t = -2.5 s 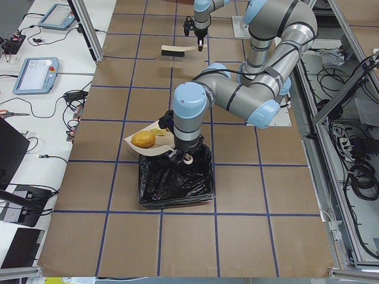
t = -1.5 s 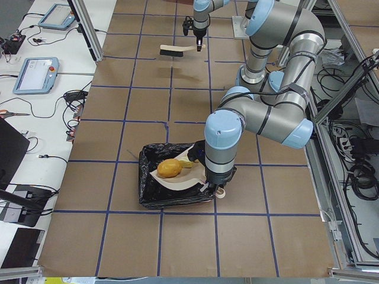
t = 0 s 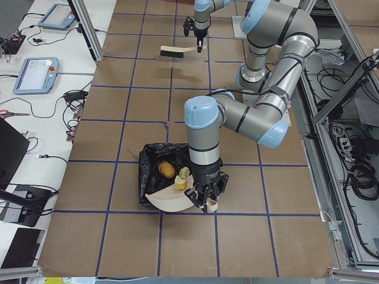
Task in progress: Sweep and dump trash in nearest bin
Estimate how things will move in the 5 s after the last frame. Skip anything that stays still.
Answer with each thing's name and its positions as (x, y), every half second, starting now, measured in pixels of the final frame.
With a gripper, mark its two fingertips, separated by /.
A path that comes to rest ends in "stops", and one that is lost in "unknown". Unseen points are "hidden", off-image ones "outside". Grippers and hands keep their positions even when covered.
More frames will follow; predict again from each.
beige dustpan: (176, 198) (175, 199) (174, 200) (175, 200) (175, 199) (175, 199) (169, 190) (163, 181) (151, 157) (138, 130) (129, 105)
hand brush with black bristles: (176, 51) (181, 54) (185, 56) (187, 56) (188, 57) (188, 57) (188, 57) (188, 57) (188, 57) (188, 57) hidden
pale yellow food chunk: (181, 183) (171, 187) (165, 190) stops
robot's left gripper: (205, 212)/(213, 207) (201, 208)/(210, 204) (199, 207)/(208, 203) (200, 206)/(209, 202) (200, 206)/(209, 202) (200, 206)/(209, 202) (200, 205)/(210, 201) (188, 185)/(198, 182) (166, 155)/(175, 153) (155, 131)/(163, 129) (150, 109)/(156, 106)
robot's right gripper: (199, 53)/(199, 49) (203, 54)/(203, 51) (207, 56)/(207, 53) (208, 56)/(208, 53) (209, 57)/(209, 54) (209, 58)/(209, 52) (204, 56)/(204, 46) (195, 45)/(197, 34) (195, 34)/(197, 23) (196, 28)/(198, 18) (194, 18)/(196, 8)

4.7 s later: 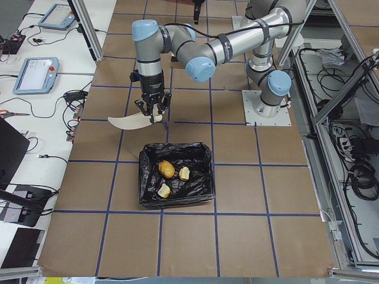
beige dustpan: (133, 121) (126, 97) (130, 81) (136, 65) (140, 55) (143, 53) (144, 52) (146, 52) stops
robot's left gripper: (153, 123)/(160, 121) (148, 102)/(154, 99) (147, 83)/(152, 80) (155, 65)/(159, 62) (163, 58)/(166, 54) (165, 54)/(167, 51) (169, 52)/(170, 49) stops
robot's right gripper: (196, 25)/(198, 14) (192, 14)/(194, 5) (186, 5)/outside (184, 1)/outside outside stops

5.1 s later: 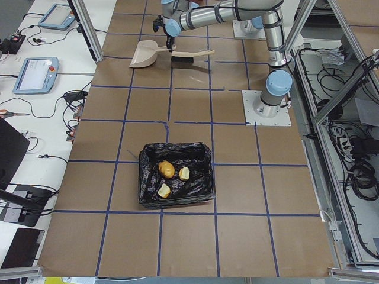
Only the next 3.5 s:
robot's left gripper: (171, 53)/(172, 50) (169, 53)/(171, 45) (165, 54)/(167, 44) (166, 54)/(170, 43) (172, 43)/(177, 31) (179, 42)/(185, 31) stops

